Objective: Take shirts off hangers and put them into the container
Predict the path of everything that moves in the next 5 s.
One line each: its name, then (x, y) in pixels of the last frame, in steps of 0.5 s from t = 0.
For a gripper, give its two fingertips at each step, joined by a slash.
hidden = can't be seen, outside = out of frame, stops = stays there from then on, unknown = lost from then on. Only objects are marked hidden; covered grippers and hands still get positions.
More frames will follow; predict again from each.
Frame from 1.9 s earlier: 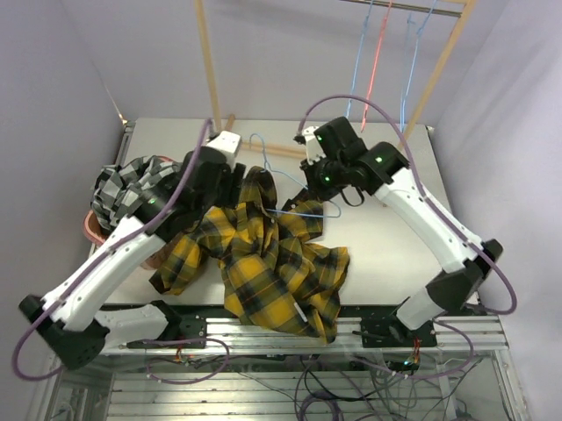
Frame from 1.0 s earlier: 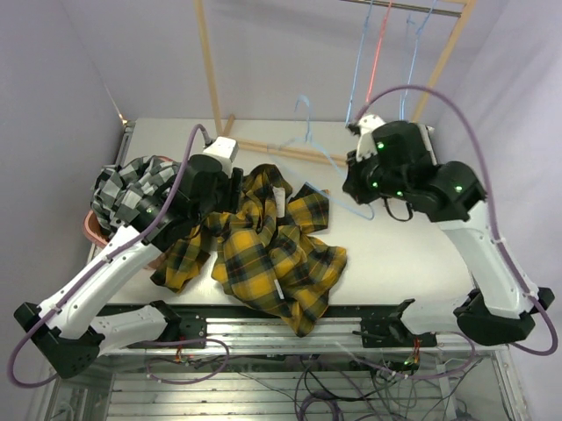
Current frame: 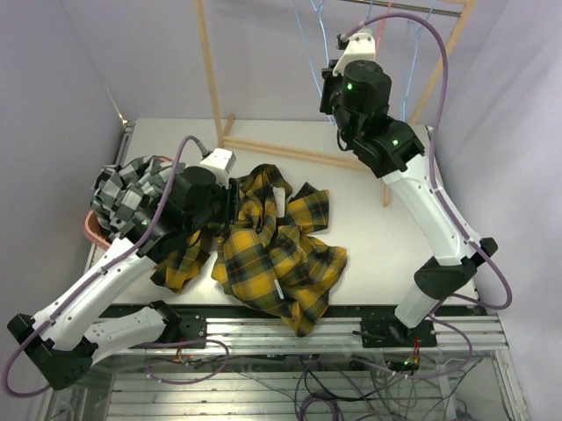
yellow plaid shirt: (260, 247) (260, 247) (260, 247) (260, 247) (260, 247) (260, 247) (261, 247) (264, 245) (266, 240) (234, 172) (192, 184)
robot's left gripper: (227, 199)/(242, 203) (226, 199)/(242, 203) (232, 204)/(252, 211) (244, 212)/(269, 222) (273, 234)/(289, 244) (252, 240)/(279, 251) (250, 232)/(278, 238) (258, 251)/(284, 259) (283, 255)/(283, 255) (210, 134)/(210, 134) (134, 97)/(134, 97)
robot's right gripper: (328, 82)/(329, 82) (326, 72)/(328, 72) (319, 82)/(321, 82) (311, 94)/(326, 93) (328, 136)/(341, 133) (335, 195)/(345, 192) (335, 213)/(344, 210) (348, 212)/(358, 208) (363, 221)/(373, 218) (353, 220)/(363, 217) (347, 222)/(357, 219)

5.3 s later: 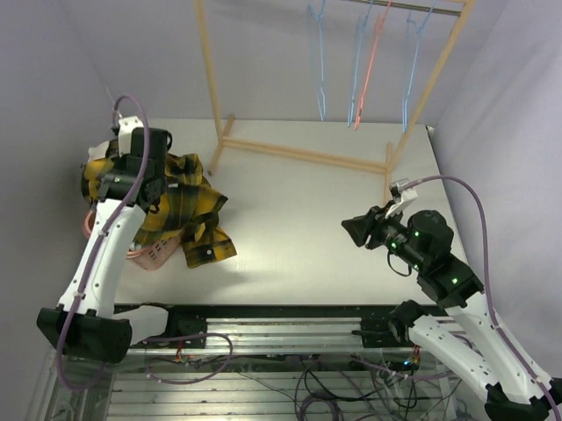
yellow plaid shirt: (163, 199) (156, 200) (155, 201) (158, 200) (161, 198) (157, 196) (153, 194) (151, 193) stops
robot's left gripper: (133, 180)/(133, 180) (127, 215)/(127, 215) (135, 224)/(138, 222) (116, 223)/(139, 208) (114, 175)/(142, 161) (221, 217)/(250, 225) (212, 234)/(239, 240) (211, 235)/(237, 238) (234, 235)/(234, 235) (212, 239)/(236, 236) (206, 253)/(229, 247)

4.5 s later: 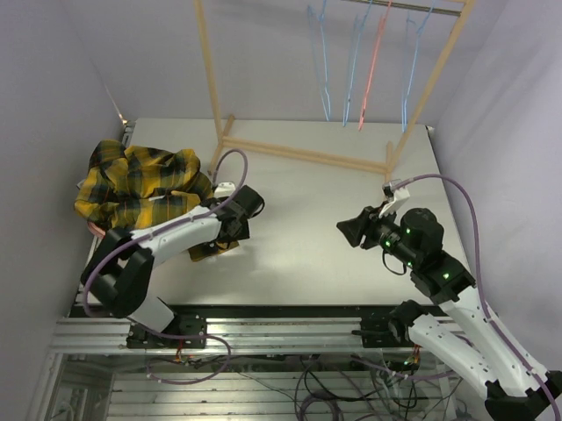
yellow plaid shirt: (151, 193) (149, 192) (147, 191) (147, 191) (147, 191) (148, 190) (147, 189) (142, 190) (135, 190) (140, 181) (142, 186)
pink laundry basket: (144, 213) (144, 213) (144, 213) (144, 213) (144, 213) (144, 213) (144, 213) (144, 213) (145, 212) (151, 204) (152, 206)
robot's left gripper: (211, 238)/(236, 235) (207, 252)/(230, 245) (210, 247)/(233, 239) (209, 242)/(231, 232) (207, 244)/(229, 233) (221, 235)/(221, 235) (260, 205)/(260, 205) (157, 160)/(157, 160) (146, 214)/(146, 214) (159, 212)/(165, 206) (150, 216)/(170, 196)
robot's right gripper: (338, 223)/(349, 220) (336, 223)/(346, 220) (333, 223)/(343, 220) (329, 222)/(339, 218) (329, 222)/(339, 218) (329, 222)/(339, 218) (331, 222)/(341, 218) (330, 222)/(340, 219) stops

